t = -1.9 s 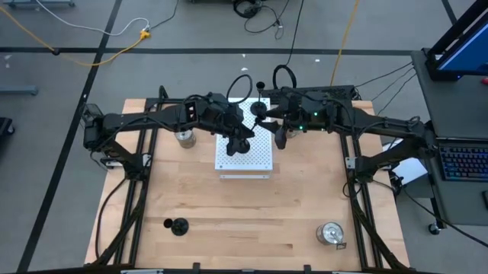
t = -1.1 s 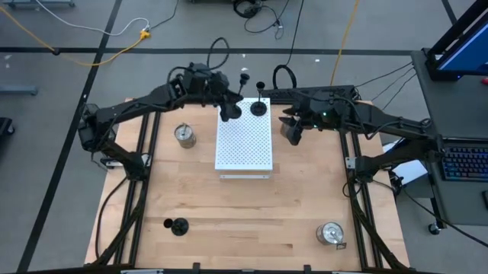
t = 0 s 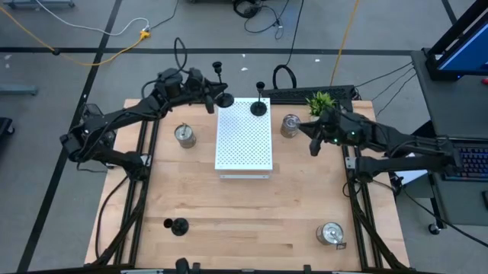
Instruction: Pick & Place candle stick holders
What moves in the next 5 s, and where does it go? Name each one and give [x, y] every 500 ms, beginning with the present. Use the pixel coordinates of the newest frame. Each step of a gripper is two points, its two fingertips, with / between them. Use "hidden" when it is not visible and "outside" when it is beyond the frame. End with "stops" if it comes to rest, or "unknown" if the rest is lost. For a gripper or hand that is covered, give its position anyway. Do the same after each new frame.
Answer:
black candlestick holder: [223, 85] [224, 83] [228, 84] [232, 89] [234, 92] [234, 93] stops
robot's left gripper: [227, 85]/[227, 85] [230, 81]/[230, 81] [231, 82]/[231, 83] [237, 90]/[237, 90] [239, 93]/[239, 94] [237, 92]/[238, 92] [238, 93]/[238, 93] stops

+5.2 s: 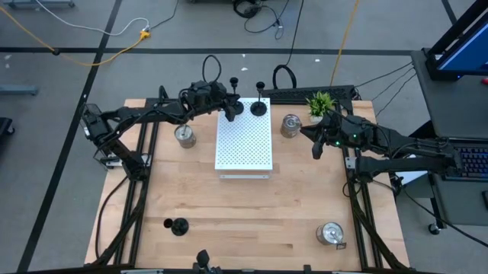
robot's left gripper: [239, 97]/[239, 97] [237, 98]/[239, 100] [236, 97]/[239, 101] [235, 96]/[240, 102] [233, 95]/[238, 102] [221, 91]/[228, 99] [210, 91]/[217, 100] [204, 103]/[211, 112] [201, 118]/[208, 127] [197, 127]/[203, 136] [194, 126]/[200, 134]

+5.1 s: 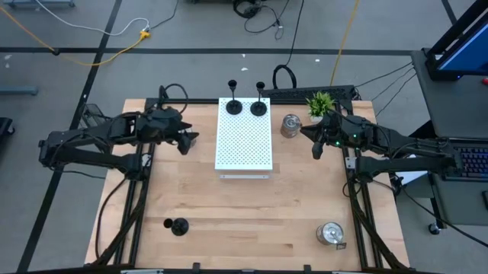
robot's left gripper: [193, 125]/[200, 133] [200, 131]/[204, 139] [199, 163]/[197, 173] [189, 180]/[185, 191] [181, 191]/[176, 201] [175, 197]/[171, 207] [167, 201]/[166, 210] [165, 200]/[166, 209] [164, 214]/[166, 223] [165, 212]/[168, 222] [167, 213]/[170, 223]

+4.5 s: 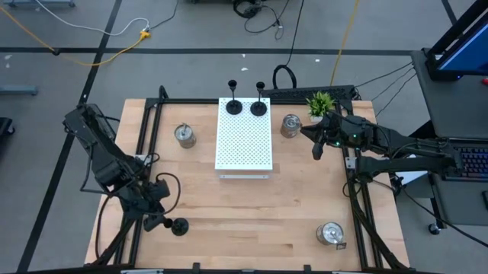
black candlestick holder: [177, 226] [177, 226] [177, 226] [177, 226] [177, 226] [177, 226] [175, 225] [190, 220] [205, 215] [231, 174] [245, 136]
robot's left gripper: [165, 212]/[168, 222] [167, 213]/[170, 223] [167, 214]/[170, 224] [168, 214]/[169, 225] [169, 215]/[170, 226] [172, 212]/[173, 223] [169, 213]/[171, 224] [175, 219]/[175, 220] [195, 207]/[195, 207] [219, 165]/[219, 165] [232, 129]/[233, 129]

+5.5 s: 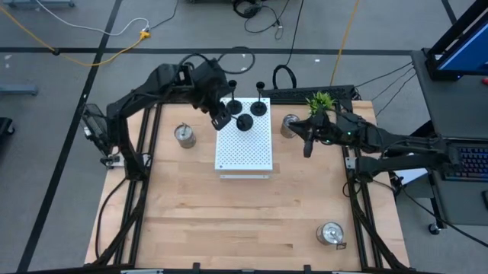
black candlestick holder: [236, 119] [240, 119] [242, 119] stops
robot's left gripper: [227, 111]/[227, 112] [231, 109]/[231, 109] [233, 112]/[233, 112] [233, 112]/[233, 112] [235, 111]/[235, 111] [237, 111]/[237, 111] [237, 113]/[237, 113] [235, 113]/[235, 113] [233, 113]/[233, 113] [234, 112]/[234, 112] [237, 113]/[237, 113]
robot's right gripper: [288, 125]/[289, 123] [273, 124]/[274, 122] [256, 117]/[259, 110] [246, 119]/[250, 109] [243, 120]/[246, 110] [243, 121]/[246, 112] [242, 118]/[243, 113] [242, 116]/[243, 115] [242, 115]/[243, 114] [240, 120]/[243, 112] [240, 116]/[242, 112]

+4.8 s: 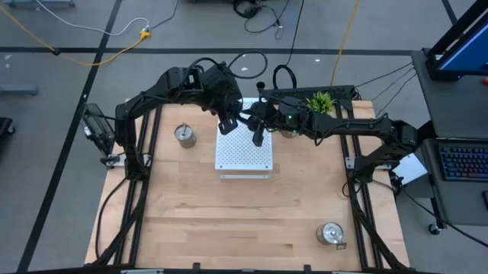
robot's left gripper: [237, 113]/[237, 113] [237, 113]/[237, 113] [237, 113]/[238, 113] [236, 110]/[238, 113] [234, 108]/[236, 114] [226, 97]/[231, 110] [210, 88]/[216, 101] [188, 81]/[194, 93] [194, 90]/[198, 101] [185, 93]/[190, 103] [180, 95]/[185, 104]
robot's right gripper: [240, 117]/[242, 111] [241, 115]/[241, 114] [241, 114]/[241, 113] [241, 114]/[241, 113] [241, 114]/[241, 113] [242, 111]/[242, 111] [242, 110]/[242, 110] [241, 103]/[241, 103] [250, 103]/[251, 103] [245, 107]/[245, 106] [244, 106]/[244, 106]

